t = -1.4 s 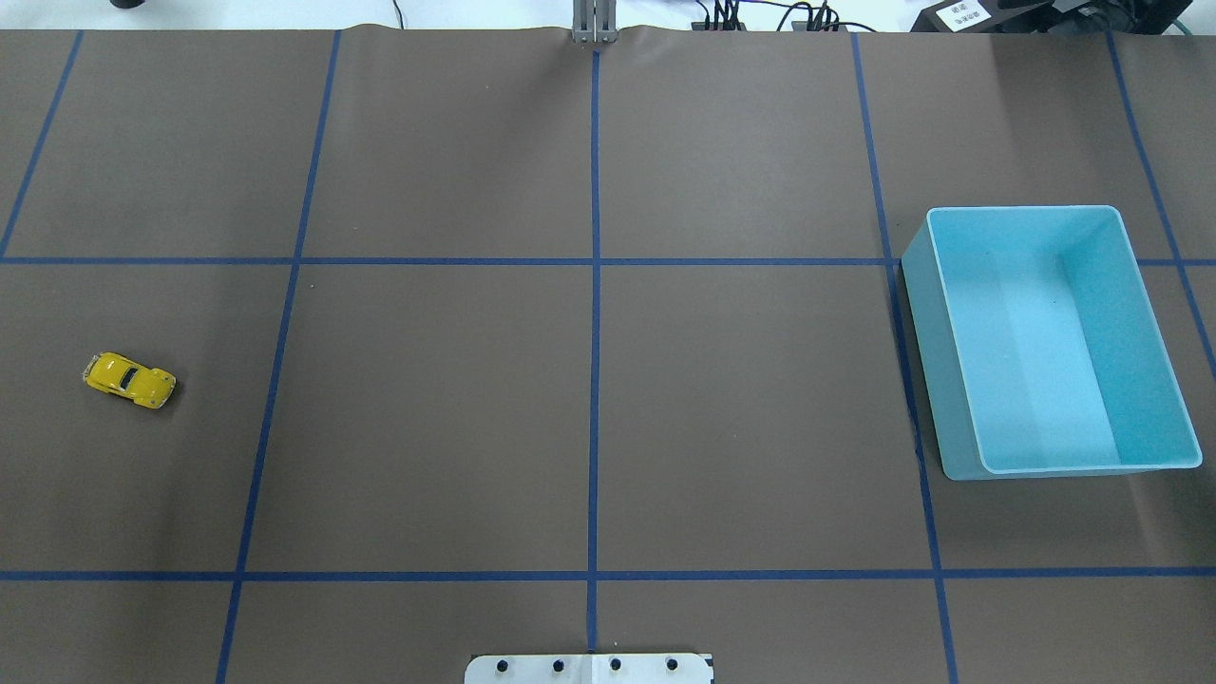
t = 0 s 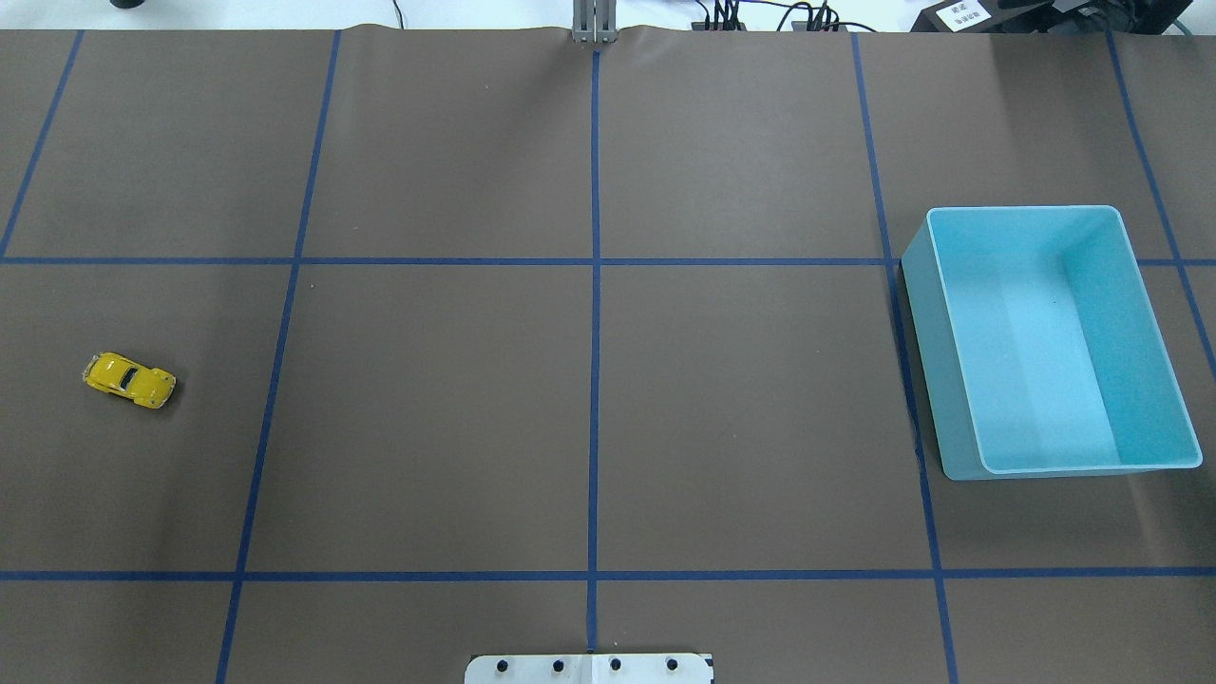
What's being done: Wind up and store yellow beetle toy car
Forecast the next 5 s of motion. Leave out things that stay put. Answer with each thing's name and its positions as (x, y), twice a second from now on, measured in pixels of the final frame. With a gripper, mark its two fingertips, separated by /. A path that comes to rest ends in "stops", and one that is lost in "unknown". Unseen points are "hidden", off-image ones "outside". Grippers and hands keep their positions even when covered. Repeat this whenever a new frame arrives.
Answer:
robot's left gripper: outside outside outside outside (50, 276)/(86, 335) (116, 309)/(112, 384) (125, 335)/(101, 409) (138, 362)/(108, 433) (154, 371)/(117, 438) (165, 364)/(127, 429) (165, 363)/(127, 427)

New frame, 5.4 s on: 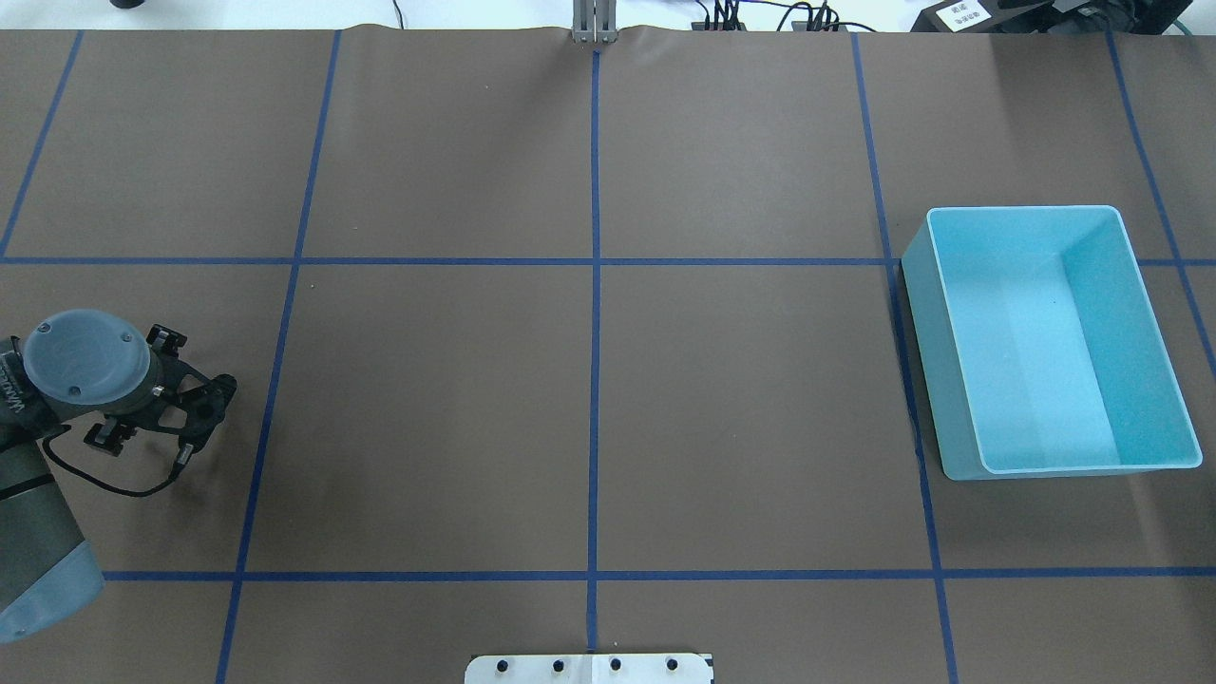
yellow beetle toy car: hidden hidden hidden hidden (125, 352) (170, 352) (239, 353) (278, 351) (294, 352) (294, 355) (280, 358)
robot's left gripper: (167, 363)/(127, 426) (167, 365)/(127, 424) (168, 367)/(132, 420) (164, 374)/(142, 407) (144, 336)/(131, 372) (194, 319)/(189, 357) (270, 330)/(265, 366) (310, 334)/(304, 368) (328, 335)/(321, 369) (325, 339)/(317, 373) (316, 342)/(306, 376)

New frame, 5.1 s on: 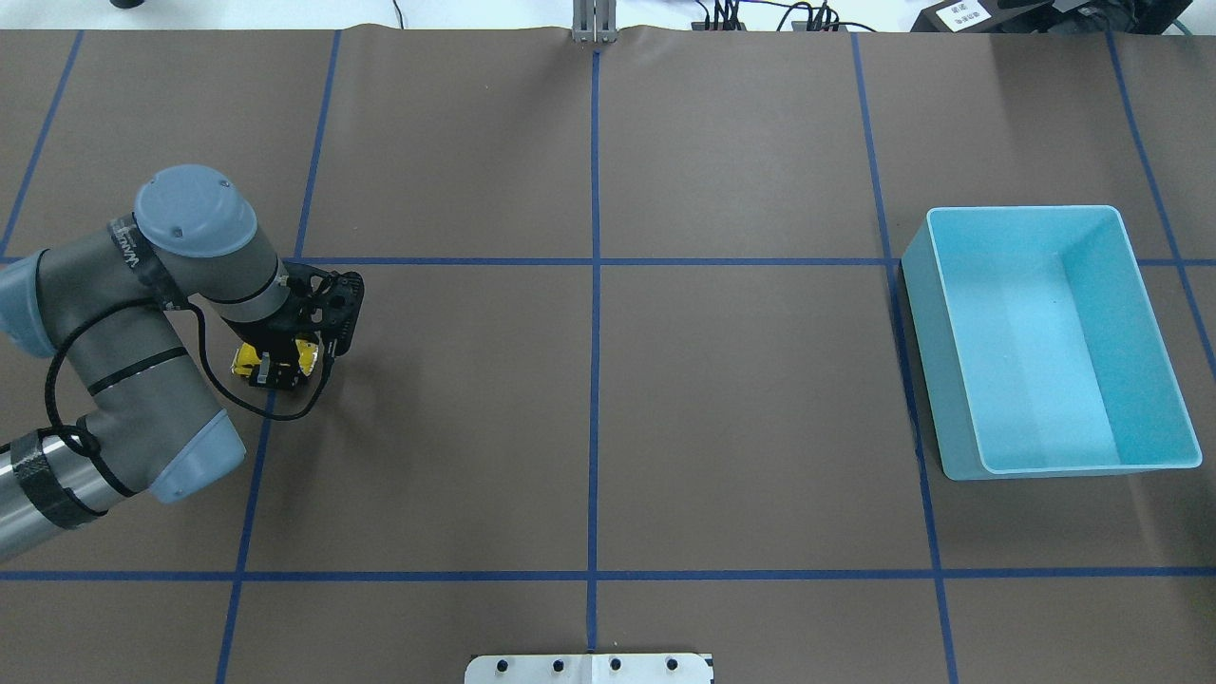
yellow beetle toy car: (276, 359) (257, 361) (242, 362) (227, 364) (210, 367) (199, 367) (187, 367) (178, 369) (188, 369) (218, 370) (363, 391)
robot's left gripper: (311, 345)/(301, 378) (296, 349)/(285, 383) (281, 350)/(270, 384) (266, 352)/(254, 386) (253, 354)/(241, 388) (242, 353)/(229, 386) (229, 353)/(217, 387) (218, 354)/(204, 388) (214, 352)/(200, 386) (215, 344)/(197, 389) (216, 332)/(190, 395)

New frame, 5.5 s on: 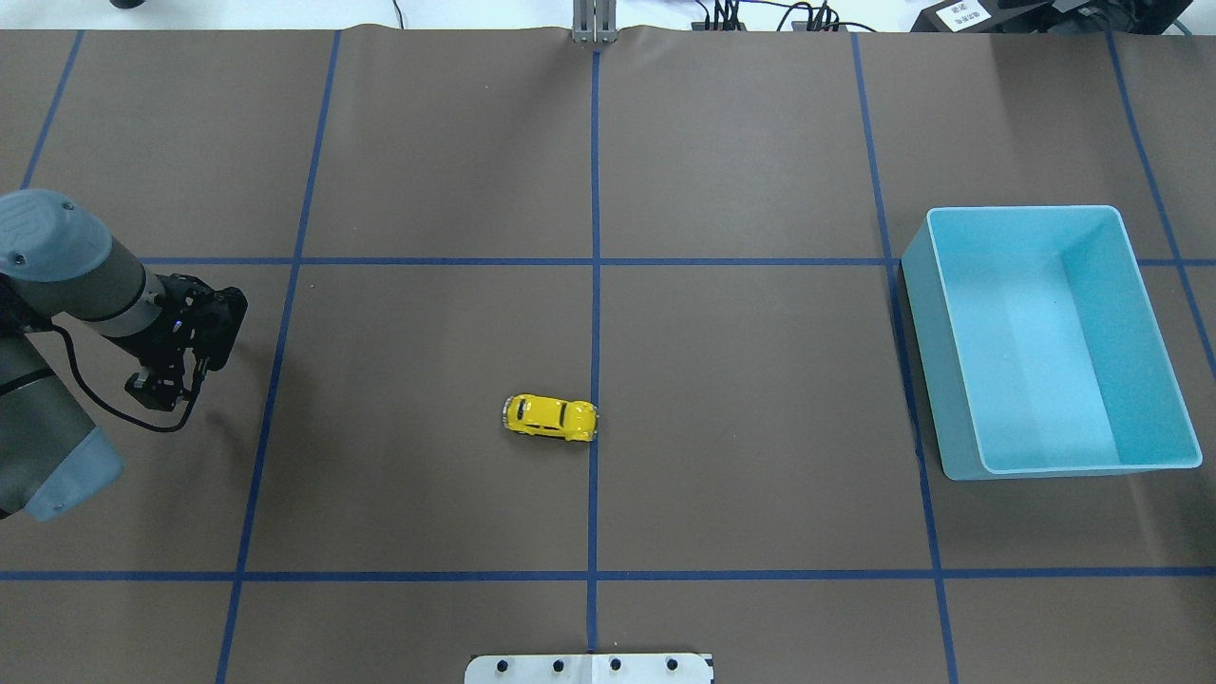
yellow beetle toy car: (551, 418) (592, 423) (634, 429) (652, 431) stops
robot's left gripper: (215, 331)/(189, 394) (215, 331)/(189, 394) (202, 317)/(179, 380) (70, 230)/(82, 296) outside outside outside outside outside stops
robot's right gripper: outside outside outside (1122, 159)/(1205, 124) (893, 248)/(942, 180) (744, 392)/(764, 314) (699, 501)/(708, 422) (695, 491)/(700, 414) (675, 450)/(681, 376) (660, 461)/(665, 389) (656, 463)/(662, 392)

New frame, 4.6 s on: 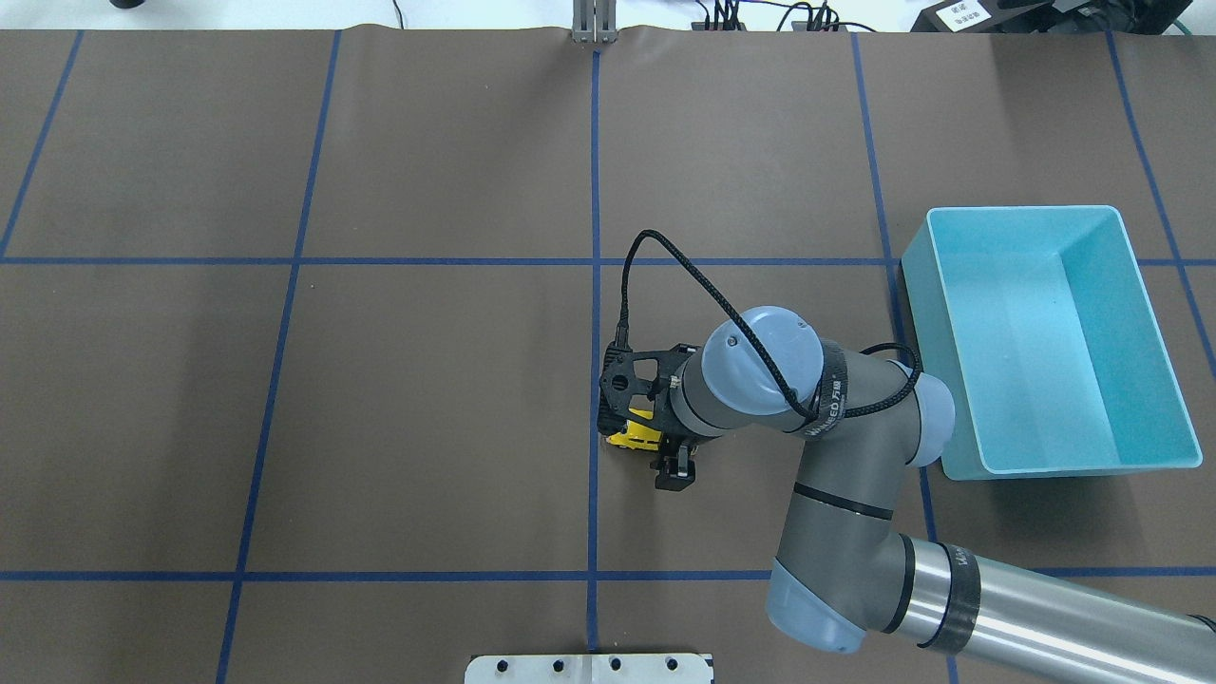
yellow beetle toy car: (652, 431) (652, 431) (652, 431) (650, 428) (648, 405) (667, 360) (858, 248) (1068, 246) (1128, 297) (1096, 313) (1050, 323)
robot's right gripper: (658, 463)/(664, 391) (656, 463)/(662, 391) (652, 462)/(660, 392) (637, 453)/(644, 393) (622, 444)/(629, 406) (639, 374)/(650, 334) (837, 249)/(843, 204) (1073, 276)/(1066, 230) (1125, 319)/(1114, 277) (1083, 334)/(1073, 296) (1037, 340)/(1027, 304)

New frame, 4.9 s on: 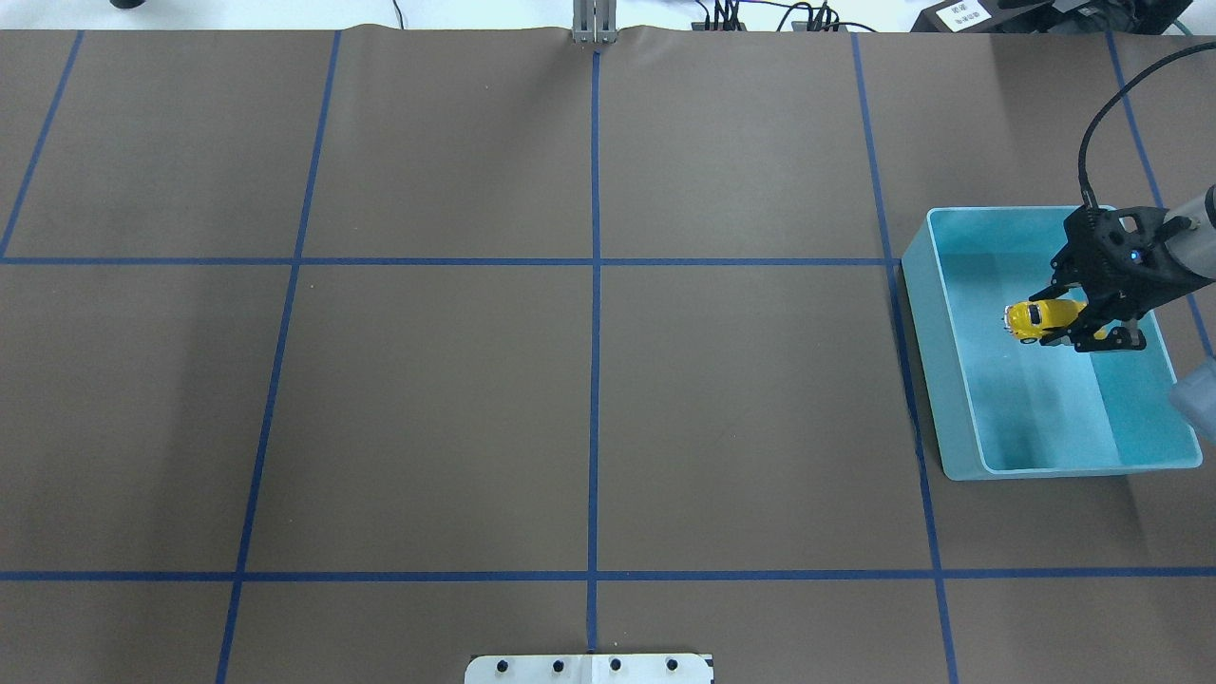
yellow beetle toy car: (1055, 321) (1036, 329) (1021, 337) (1010, 345) stops
robot's right gripper: (1044, 339)/(1034, 302) (1021, 345)/(1011, 310) (1008, 354)/(999, 319) (1010, 366)/(995, 310) (1019, 361)/(1003, 289) (1060, 314)/(1077, 244) (1119, 244)/(1175, 205) outside outside outside outside

